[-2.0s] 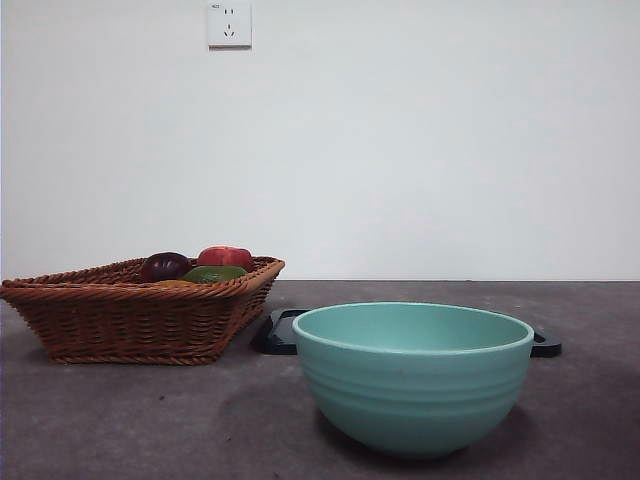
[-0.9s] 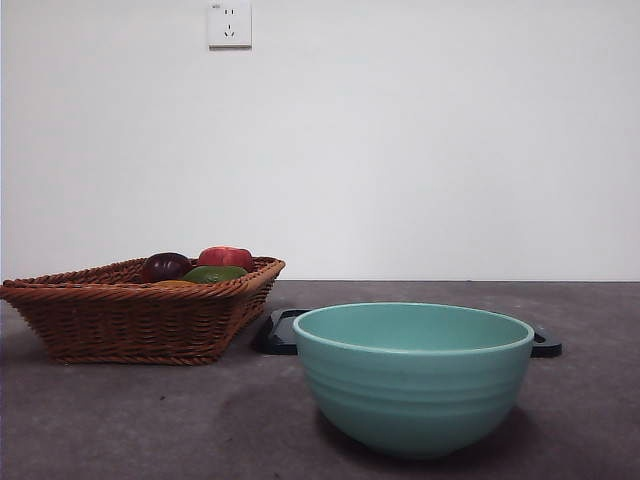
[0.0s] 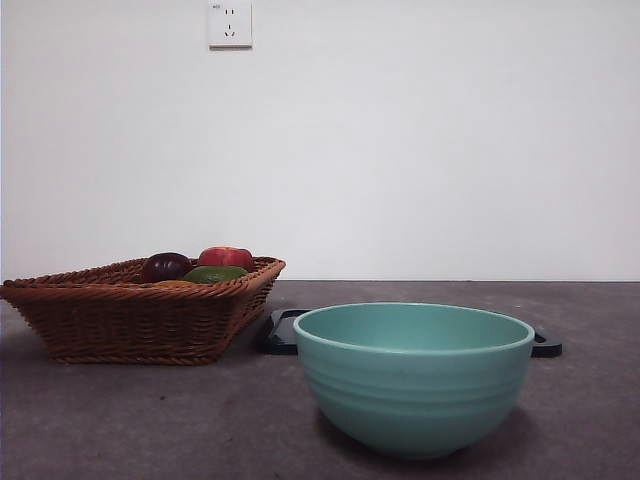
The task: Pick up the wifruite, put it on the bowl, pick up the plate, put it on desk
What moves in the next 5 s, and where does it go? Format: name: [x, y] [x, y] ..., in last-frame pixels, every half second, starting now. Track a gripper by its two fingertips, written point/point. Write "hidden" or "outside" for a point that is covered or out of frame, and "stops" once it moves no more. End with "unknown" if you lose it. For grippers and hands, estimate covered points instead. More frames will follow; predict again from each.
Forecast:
orange fruit: [170, 308] [170, 308] [170, 308] [170, 308] [170, 308] [170, 308] [170, 308] [170, 308] [159, 308] [161, 255] [165, 122]
left gripper: outside outside outside outside outside [98, 19]/[190, 4] [106, 224]/[195, 202] [125, 290]/[212, 278] [123, 310]/[191, 306] [129, 257]/[193, 262] [121, 125]/[204, 130]

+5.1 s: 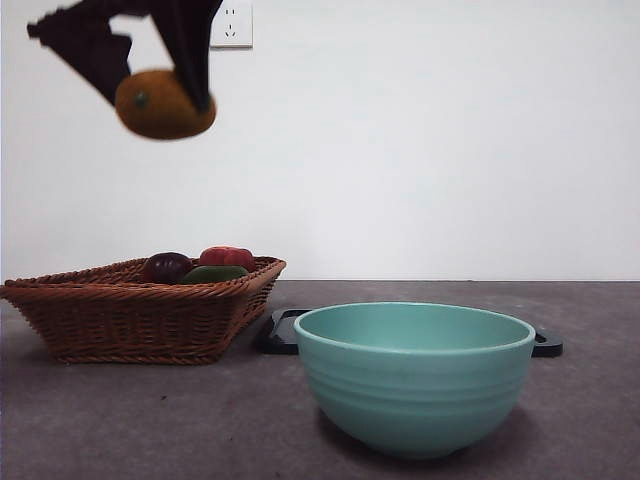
orange fruit: [165, 104] [279, 100] [384, 225] [411, 334] [412, 371] [418, 377] [422, 379] [422, 379] [422, 379] [422, 379] [416, 378]
left gripper: [120, 107]/[205, 112] [224, 115]/[332, 108] [331, 242]/[444, 239] [359, 345]/[469, 349] [358, 336]/[481, 328] [361, 240]/[519, 207] outside outside outside outside outside

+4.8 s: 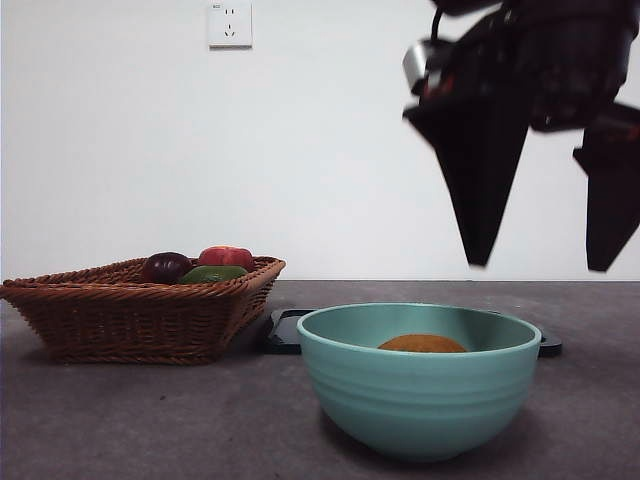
orange fruit: [422, 379] [405, 377] [392, 377] hidden [376, 303] hidden hidden hidden hidden hidden hidden
teal bowl: [419, 379] [419, 379] [411, 380] [412, 312] [393, 293] [382, 303] stops
right gripper: [478, 266]/[597, 270] [460, 329]/[548, 322] [468, 354]/[506, 343] [476, 287]/[488, 281] [447, 275]/[457, 272] [416, 249]/[469, 251] [428, 80]/[518, 97] outside outside outside outside

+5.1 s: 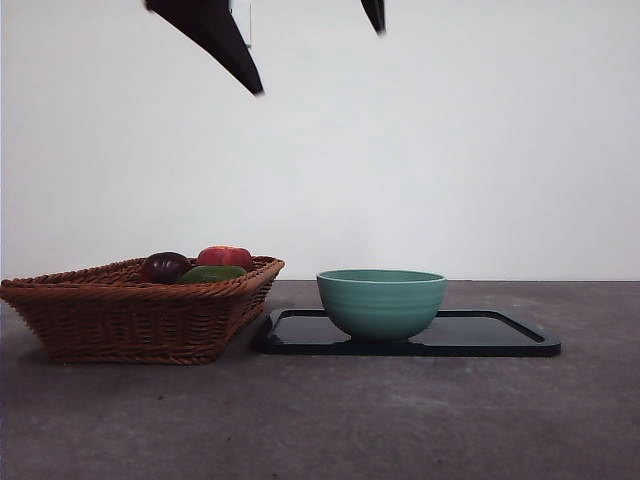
orange fruit: hidden hidden hidden hidden hidden hidden [380, 245] [300, 136] [147, 121] [123, 218] [153, 305]
left gripper: [259, 94]/[381, 34] [325, 172]/[424, 148] [343, 244]/[436, 232] [344, 278]/[431, 271] [346, 299]/[425, 296] [349, 300]/[417, 298] [351, 248]/[409, 249] [267, 134]/[332, 141] [107, 113]/[182, 127] [85, 218]/[157, 225] [116, 306]/[181, 305]

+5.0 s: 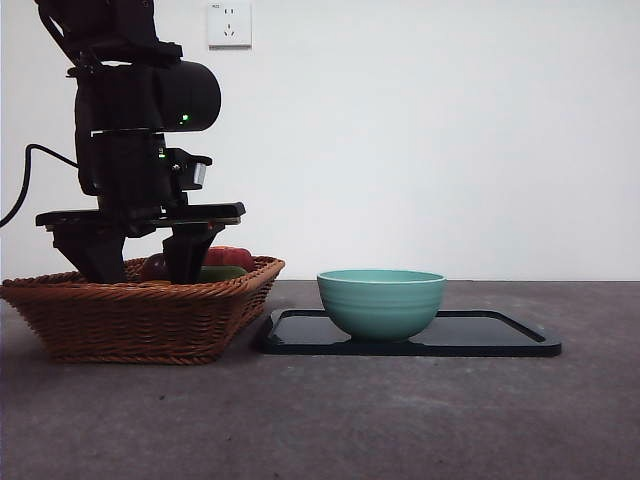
teal bowl: [382, 304] [382, 304] [382, 304] [382, 304] [382, 304] [382, 304] [382, 304] [385, 298] [393, 284] [489, 107] [457, 250]
left gripper: [117, 309]/[182, 308] [113, 213]/[209, 209] [70, 2]/[175, 0] outside outside outside outside outside outside outside outside
right gripper: outside outside outside outside outside [420, 139]/[531, 174] [389, 218]/[483, 237] [397, 278]/[465, 287] [436, 262]/[456, 265] [556, 77]/[567, 77] [533, 223]/[545, 221]

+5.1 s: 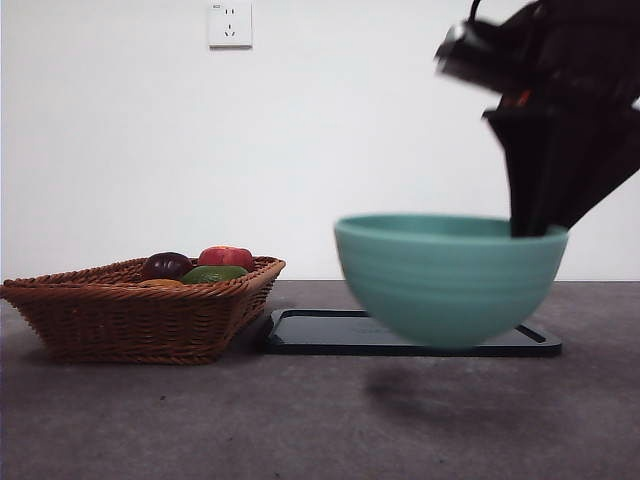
teal bowl: [450, 279] [405, 367] [398, 372] stops
right gripper: [528, 253]/[541, 250] [477, 346]/[491, 340] [418, 302]/[518, 318] [526, 39]/[629, 112] outside outside outside outside outside outside outside

